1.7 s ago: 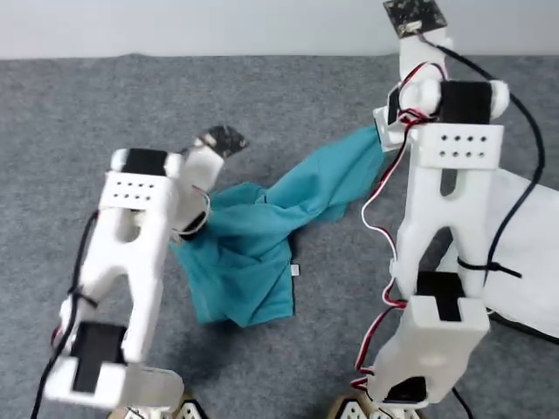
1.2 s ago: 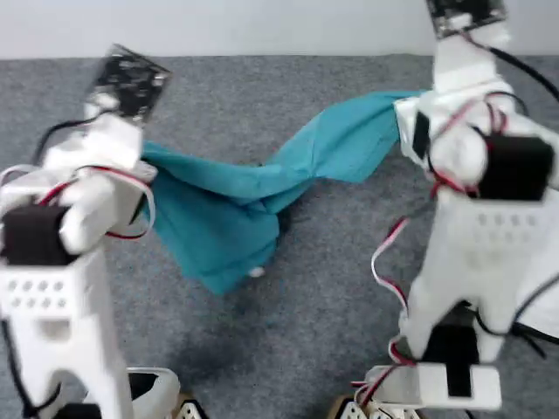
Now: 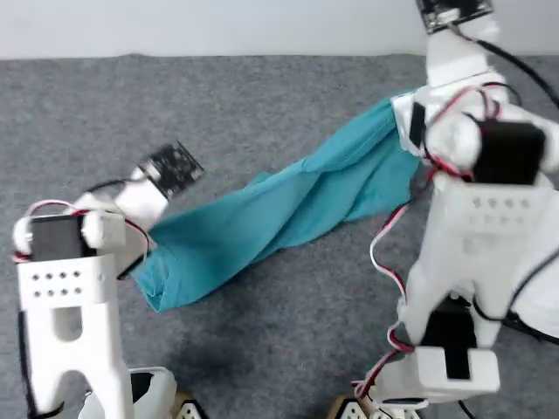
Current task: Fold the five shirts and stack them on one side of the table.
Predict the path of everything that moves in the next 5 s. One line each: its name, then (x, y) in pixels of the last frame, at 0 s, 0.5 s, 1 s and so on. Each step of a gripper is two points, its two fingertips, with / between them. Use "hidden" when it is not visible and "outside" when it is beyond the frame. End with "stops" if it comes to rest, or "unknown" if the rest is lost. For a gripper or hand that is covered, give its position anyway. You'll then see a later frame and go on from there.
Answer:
teal printed T-shirt: (279, 209) (304, 188) (312, 184) (314, 186) (316, 208) (314, 238) (300, 222) (287, 206) (281, 192) (281, 221) (283, 238)
left gripper: (138, 253)/(133, 248) (109, 175)/(102, 171) (66, 131)/(56, 126) (41, 122)/(27, 116) (32, 145)/(17, 141) (42, 169)/(30, 168) (88, 144)/(77, 142) (133, 120)/(125, 116) (164, 98)/(158, 93) (167, 152)/(162, 147) (162, 198)/(157, 194)
right gripper: (409, 112)/(416, 108) (457, 79)/(483, 73) (499, 53)/(535, 49) (528, 30)/(555, 34) (534, 79)/(555, 82) (521, 133)/(536, 134) (471, 104)/(482, 103) (420, 75)/(428, 73) (390, 55)/(396, 52) (385, 123)/(391, 118) (393, 183)/(399, 179)

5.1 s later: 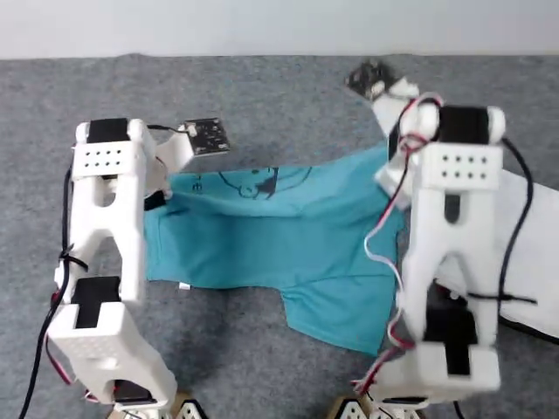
left gripper: (161, 206)/(155, 202) (155, 223)/(149, 219) (155, 232)/(149, 228) (155, 245)/(147, 227) (152, 242)/(141, 217) (160, 224)/(144, 202) (222, 264)/(209, 238) (297, 318)/(290, 287) (345, 350)/(342, 317) (354, 344)/(351, 323) (359, 324)/(357, 317)
right gripper: (395, 194)/(401, 189) (384, 284)/(390, 279) (370, 314)/(377, 309) (370, 323)/(385, 312) (387, 323)/(406, 308) (402, 310)/(421, 296) outside outside outside outside outside

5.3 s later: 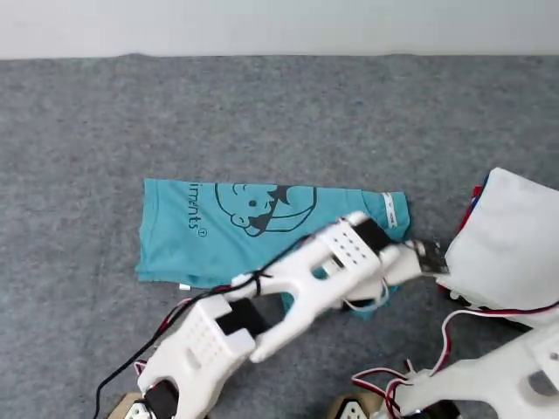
teal printed T-shirt: (278, 242) (275, 237) (272, 233) stops
left gripper: (358, 306)/(356, 299) (359, 287)/(357, 280) (360, 268)/(357, 261) (360, 302)/(358, 295) (341, 259)/(338, 252) (320, 249)/(317, 242) (299, 238)/(296, 231) (288, 234)/(285, 227) (293, 238)/(290, 231) (285, 235)/(281, 228) (292, 241)/(289, 234)

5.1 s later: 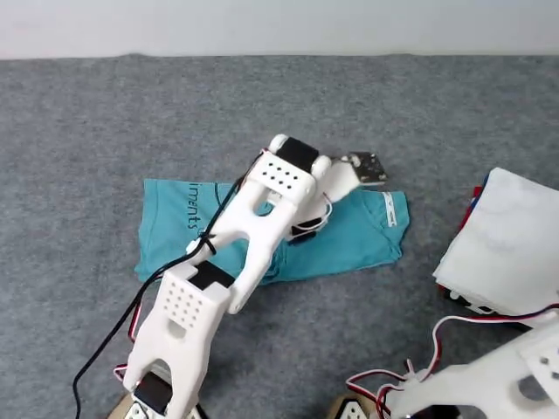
teal printed T-shirt: (270, 232) (270, 232) (270, 232) (270, 232) (270, 232) (270, 232) (256, 227) (233, 225) (227, 225) (260, 225) (279, 224)
left gripper: (295, 243)/(292, 236) (293, 242)/(289, 235) (228, 233)/(211, 227) (163, 223)/(134, 218) (170, 221)/(132, 216) (169, 239)/(134, 232) (151, 225)/(137, 223) (124, 215)/(118, 215) (148, 200)/(142, 200) (251, 195)/(245, 193) (303, 199)/(293, 195)

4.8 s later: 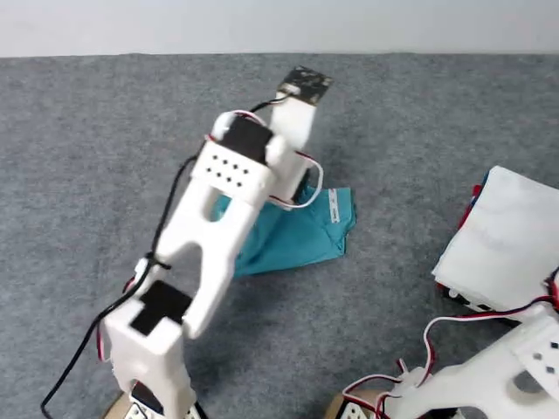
left gripper: (295, 199)/(289, 196) (316, 199)/(299, 194) (314, 194)/(290, 187) (221, 178)/(198, 174) (132, 203)/(106, 203) (118, 222)/(92, 223) (103, 242)/(77, 244) (92, 258)/(66, 260) stops
right gripper: outside outside outside outside (408, 229)/(427, 226) (362, 224)/(379, 220) (316, 219)/(332, 214) (280, 215)/(294, 209) (284, 219)/(294, 213) (287, 223)/(295, 217) (296, 227)/(303, 222)

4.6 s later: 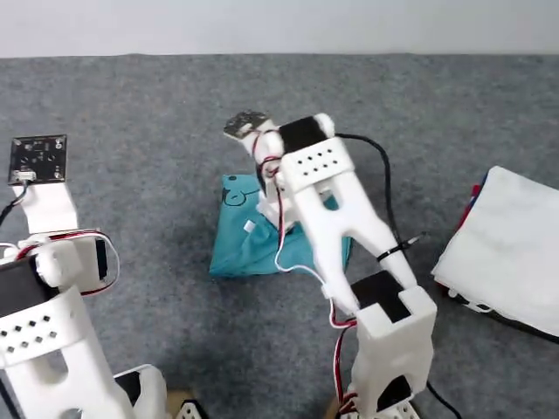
left gripper: (94, 260)/(68, 263) (94, 260)/(68, 263) (94, 260)/(68, 263) (94, 260)/(68, 263) (94, 260)/(68, 263) (94, 260)/(68, 263) (87, 260)/(61, 263) (55, 261)/(31, 269) (35, 268)/(13, 279) (26, 271)/(5, 283) (28, 274)/(6, 286)
right gripper: (288, 223)/(295, 218) (298, 227)/(305, 223) (308, 232)/(314, 227) (325, 229)/(331, 225) (309, 226)/(315, 221) (297, 245)/(303, 240) (306, 252)/(312, 248) (299, 257)/(305, 252) (274, 262)/(280, 258) (266, 253)/(273, 249) (302, 229)/(309, 225)

